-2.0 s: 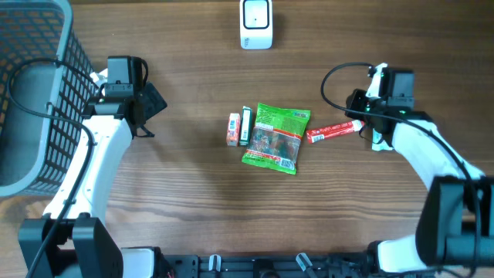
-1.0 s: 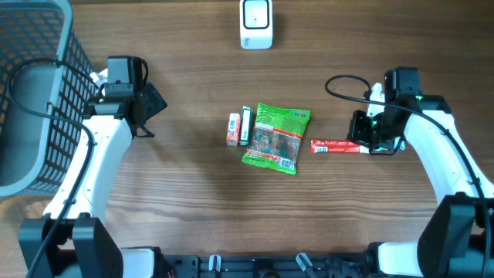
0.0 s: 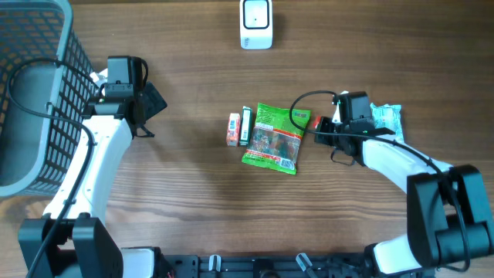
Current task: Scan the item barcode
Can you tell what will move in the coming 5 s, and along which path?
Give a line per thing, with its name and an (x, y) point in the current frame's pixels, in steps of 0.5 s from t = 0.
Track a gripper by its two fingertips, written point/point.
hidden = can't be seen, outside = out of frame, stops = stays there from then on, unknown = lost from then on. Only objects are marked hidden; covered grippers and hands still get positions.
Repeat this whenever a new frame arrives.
red stick packet: (340, 133) (343, 131) (342, 132) (335, 139) (332, 142) (332, 142) (331, 141) (329, 140) (330, 141) (330, 141) (330, 136)
robot's right gripper: (320, 129)/(321, 129) (349, 105)/(357, 108) (353, 135)/(363, 137) (342, 144)/(352, 147) (331, 152)/(342, 151) (334, 155)/(345, 152) (334, 159)/(344, 156) (327, 160)/(340, 156) (333, 152)/(346, 151) (333, 155)/(339, 155) (333, 150)/(334, 150)

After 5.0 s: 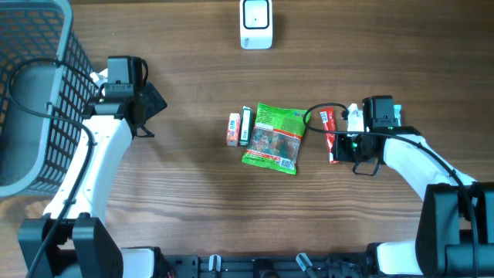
red stick packet: (330, 136) (336, 106) (335, 82) (344, 24) hidden hidden (268, 9) (266, 16) (266, 24) (264, 22) (352, 13)
robot's right gripper: (333, 150)/(334, 150) (338, 124)/(339, 124) (342, 103)/(343, 103) (350, 46)/(352, 46) outside (279, 16)/(280, 16) (283, 24)/(284, 23) (278, 27)/(279, 27) (274, 35)/(275, 34) (273, 34)/(273, 33) (360, 56)/(361, 55)

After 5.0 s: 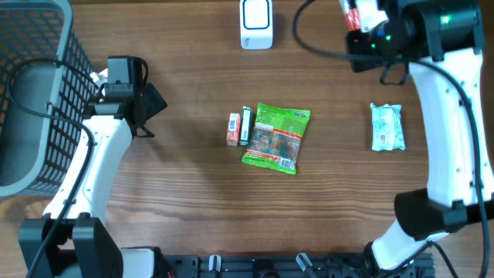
red stick packet: (352, 13) (360, 107) (360, 113) (367, 117) (373, 118) stops
robot's right gripper: (360, 56)/(361, 55) (359, 121)/(360, 121) (350, 119)/(355, 119) (349, 122)/(351, 122) (356, 120)/(366, 121) (303, 116)/(316, 117) (269, 131)/(284, 128) (268, 131)/(285, 126) (270, 129)/(288, 125) (269, 128)/(289, 123) (281, 136)/(306, 133)

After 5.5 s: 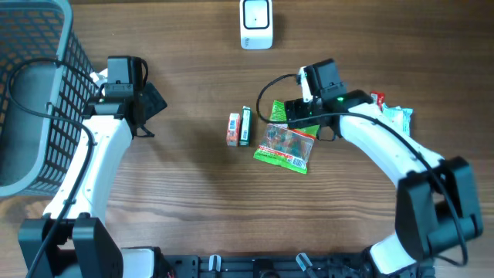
green snack bag: (289, 137) (297, 143) (303, 148) (309, 143) (316, 135) (320, 128) (317, 127) (316, 127) (315, 126) (312, 120) (315, 103)
robot's right gripper: (288, 114)/(317, 108) (294, 133)/(314, 116) (308, 143)/(326, 137) (349, 122)/(352, 122) (332, 131)/(349, 132) (321, 131)/(341, 131) (319, 125)/(346, 128) (312, 129)/(341, 126) (314, 132)/(333, 131) (321, 124)/(322, 124) (326, 109)/(327, 109)

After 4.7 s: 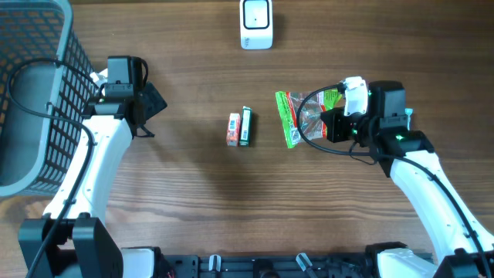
green snack bag: (310, 117) (318, 94) (321, 39) (323, 6) hidden (260, 2) (254, 4) (249, 6) (280, 47) (311, 88) (342, 128)
robot's right gripper: (323, 115)/(324, 115) (330, 95)/(331, 94) (373, 35)/(374, 35) outside outside outside outside (243, 8)/(243, 7) outside (322, 91)/(323, 91) (342, 114)/(374, 114)

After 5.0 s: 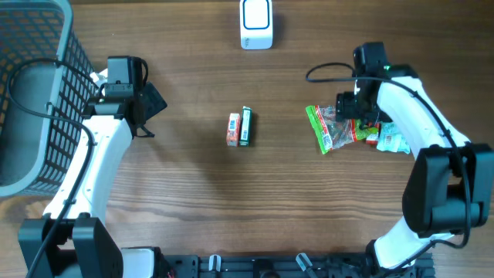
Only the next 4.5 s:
red stick packet: (374, 117) (374, 117) (389, 119) stops
green snack bag: (342, 128) (342, 128) (372, 131) (378, 131) stops
light teal packet: (394, 129) (394, 129) (410, 131) (414, 131) stops
robot's right gripper: (342, 114)/(374, 114) (315, 103)/(317, 103) (345, 127)/(345, 127) (287, 101)/(301, 101) (237, 126)/(266, 124) (238, 109)/(262, 109) (243, 114)/(258, 116) (241, 123)/(256, 125) stops

